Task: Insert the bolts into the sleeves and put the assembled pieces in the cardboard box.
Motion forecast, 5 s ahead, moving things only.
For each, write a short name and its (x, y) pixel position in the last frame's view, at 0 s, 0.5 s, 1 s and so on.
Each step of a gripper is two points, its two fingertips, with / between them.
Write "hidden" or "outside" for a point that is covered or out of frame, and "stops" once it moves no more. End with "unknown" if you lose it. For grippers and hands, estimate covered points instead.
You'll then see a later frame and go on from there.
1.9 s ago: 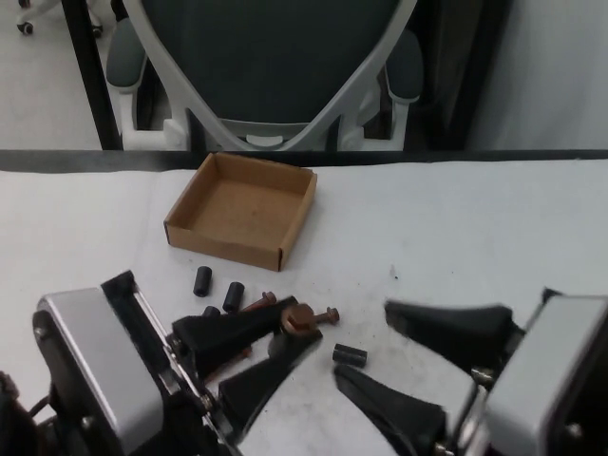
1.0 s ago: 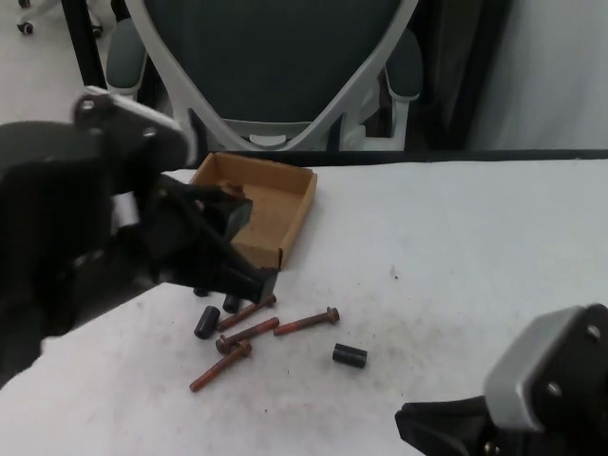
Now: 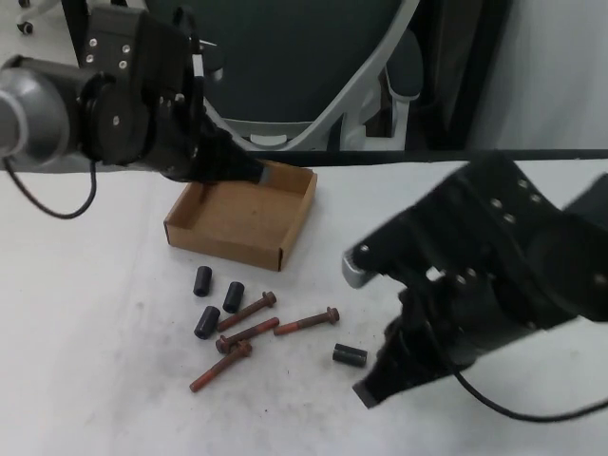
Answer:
rusty bolt: (209, 179) (227, 196) (239, 216) (222, 230) (226, 230) (229, 230) (232, 231) stops
black sleeve: hidden (235, 200) (240, 214) (219, 228) (223, 228) (226, 230) (229, 231) (234, 234) stops
left gripper: (203, 169)/(219, 176) (220, 189)/(234, 195) (233, 209)/(245, 216) (213, 223)/(223, 233) (216, 225)/(227, 234) (220, 224)/(232, 233) (224, 223)/(237, 232) (224, 218)/(247, 231) (205, 162)/(238, 178) (198, 198)/(231, 213) (277, 231)/(263, 260)
right gripper: (392, 329)/(384, 363) (365, 325)/(386, 362) (348, 314)/(383, 354) (344, 313)/(379, 353) (335, 334)/(352, 376) (338, 338)/(354, 371) (341, 341)/(356, 366) (344, 344)/(357, 362) (344, 344)/(357, 362) (350, 318)/(359, 340) (367, 338)/(362, 361)

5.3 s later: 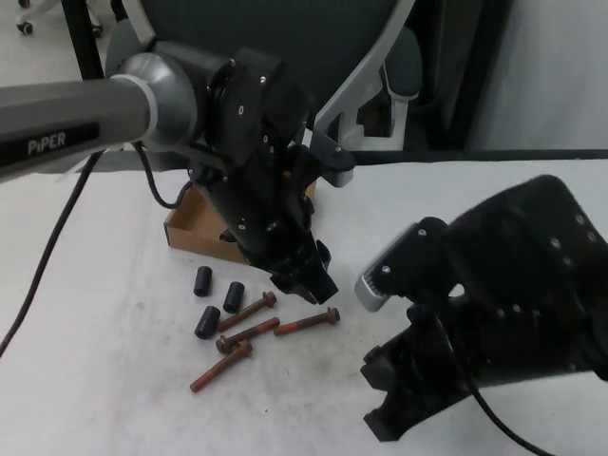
black sleeve: (376, 362) (367, 381) (358, 401) (350, 420) (348, 430) (347, 441) (346, 447) hidden hidden hidden hidden
rusty bolt: (308, 322) (308, 322) (308, 322) (308, 322) (308, 322) (308, 322) (309, 322) (312, 321) (315, 321) (319, 313) (322, 294)
left gripper: (324, 252)/(282, 288) (324, 262)/(284, 296) (323, 273)/(286, 305) (323, 283)/(288, 313) (326, 285)/(291, 315) (329, 287)/(294, 317) (330, 291)/(299, 319) (330, 296)/(308, 320) (330, 302)/(317, 321) (330, 296)/(327, 312) (331, 273)/(340, 289)
right gripper: (377, 351)/(364, 373) (369, 371)/(353, 396) (360, 390)/(342, 418) (351, 410)/(331, 441) (350, 420)/(329, 447) (348, 429)/(328, 452) (347, 434)/(328, 454) outside outside outside outside

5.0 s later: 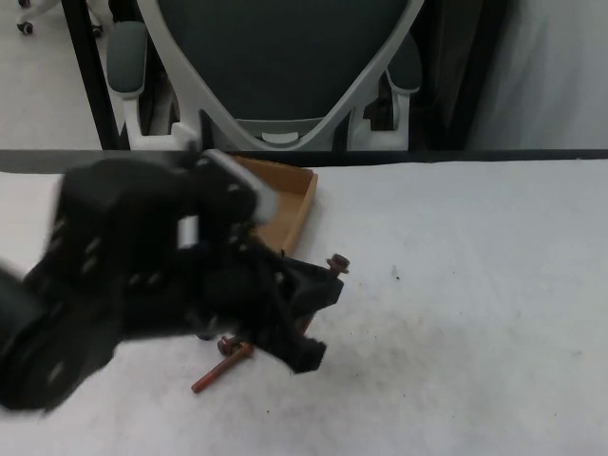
black sleeve: hidden hidden (321, 426) (304, 406) (303, 370) (295, 356) (293, 347) (296, 340) (296, 336) stops
rusty bolt: (322, 294) (297, 298) (277, 301) (278, 294) (282, 294) (298, 301) (302, 299) (294, 296) (287, 291) stops
left gripper: (331, 273)/(340, 289) (302, 275)/(315, 297) (279, 276)/(295, 303) (279, 268)/(296, 297) (282, 269)/(300, 298) (297, 278)/(316, 310) (301, 278)/(322, 311) (292, 276)/(314, 308) (285, 271)/(307, 303) stops
right gripper: outside outside (320, 410)/(302, 442) (302, 386)/(285, 421) (300, 349)/(282, 384) (294, 335)/(275, 369) (292, 328)/(272, 362) (296, 322)/(275, 355) (295, 318)/(274, 352) stops

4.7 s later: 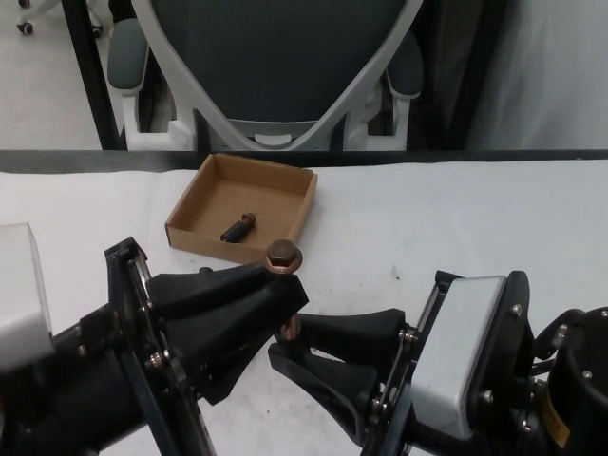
black sleeve: (292, 336) (293, 336) (301, 330) (308, 323) (316, 316) (334, 290) (352, 264) (352, 236) (314, 212) (283, 195) (275, 193)
rusty bolt: (286, 287) (286, 288) (290, 288) (294, 288) (298, 288) (325, 275) (351, 262) (356, 243) (318, 218) (286, 201) (277, 196)
left gripper: (283, 267)/(307, 298) (284, 269)/(307, 299) (285, 270)/(308, 301) (287, 271)/(310, 304) (288, 273)/(312, 306) (268, 280)/(295, 312) (248, 287)/(279, 319) (230, 292)/(263, 317) (218, 299)/(251, 326) (207, 341)/(211, 388) (208, 344)/(202, 390)
right gripper: (291, 317)/(269, 352) (292, 318)/(271, 353) (300, 312)/(278, 347) (308, 305)/(286, 341) (316, 298)/(294, 335) (331, 272)/(311, 302) (346, 246)/(329, 269) (344, 218)/(329, 236) (306, 195)/(294, 213) (284, 185)/(270, 197) (280, 185)/(263, 195)

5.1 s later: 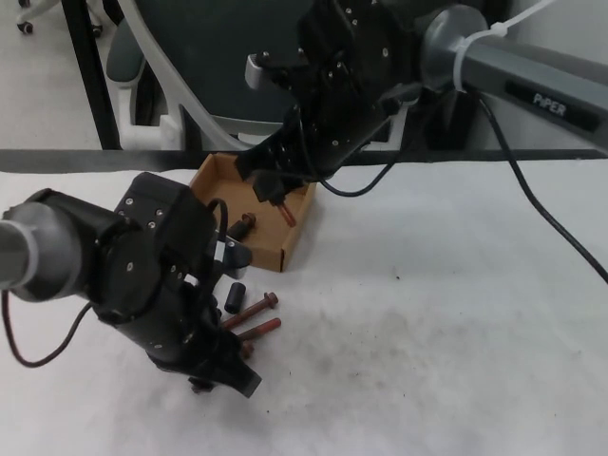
black sleeve: (275, 193) (268, 177) (275, 197) (270, 205) (264, 214) (261, 227) (261, 228) (261, 228) (261, 228) hidden hidden
rusty bolt: (276, 196) (271, 180) (278, 200) (272, 208) (266, 216) (263, 230) (263, 231) (263, 232) (263, 232) hidden (263, 232)
rusty bolt: (222, 366) (224, 368) (229, 366) (230, 367) (231, 368) (225, 361) (211, 326) (175, 297) (108, 294) (109, 288) (110, 288)
rusty bolt: (247, 334) (255, 333) (263, 332) stops
left gripper: (209, 342)/(202, 388) (216, 347)/(220, 389) (218, 359)/(225, 381) (220, 361)/(228, 380) (223, 363)/(231, 379) (218, 354)/(229, 369) (206, 308)/(222, 323) (175, 273)/(192, 284) (104, 272)/(125, 283) (104, 265)/(128, 276) (105, 265)/(129, 276)
right gripper: (279, 185)/(262, 195) (275, 171)/(257, 180) (283, 191)/(266, 200) (278, 199)/(261, 208) (272, 208)/(256, 216) (276, 206)/(249, 218) (285, 197)/(252, 213) (273, 205)/(236, 226) (275, 222)/(238, 240) (257, 248)/(216, 269) (241, 242)/(201, 253)

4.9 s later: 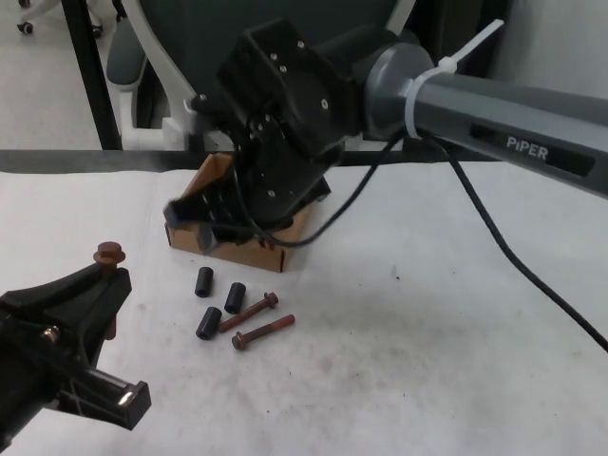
rusty bolt: (110, 288) (110, 288) (98, 293) (103, 325) (109, 332) (110, 332) (110, 332) (112, 334) (121, 337) (157, 334) (184, 328)
black sleeve: (203, 281) (203, 281) (203, 281) (203, 282) (204, 283) (206, 281) (209, 280) (205, 257) hidden (264, 293) (279, 361)
left gripper: (105, 265)/(129, 276) (105, 265)/(129, 276) (88, 272)/(117, 284) (104, 306)/(126, 320) (109, 313)/(130, 326) (111, 313)/(131, 326) (112, 313)/(133, 327) (114, 315)/(135, 328) (123, 318)/(144, 331) (156, 312)/(177, 329) (182, 303)/(205, 325)
right gripper: (244, 237)/(204, 250) (228, 259)/(189, 264) (217, 273)/(178, 278) (223, 271)/(187, 275) (219, 281)/(186, 284) (219, 284)/(193, 284) (219, 287)/(199, 284) (214, 263)/(196, 260) (230, 247)/(213, 246) (262, 275)/(246, 286) (282, 343)/(263, 371)

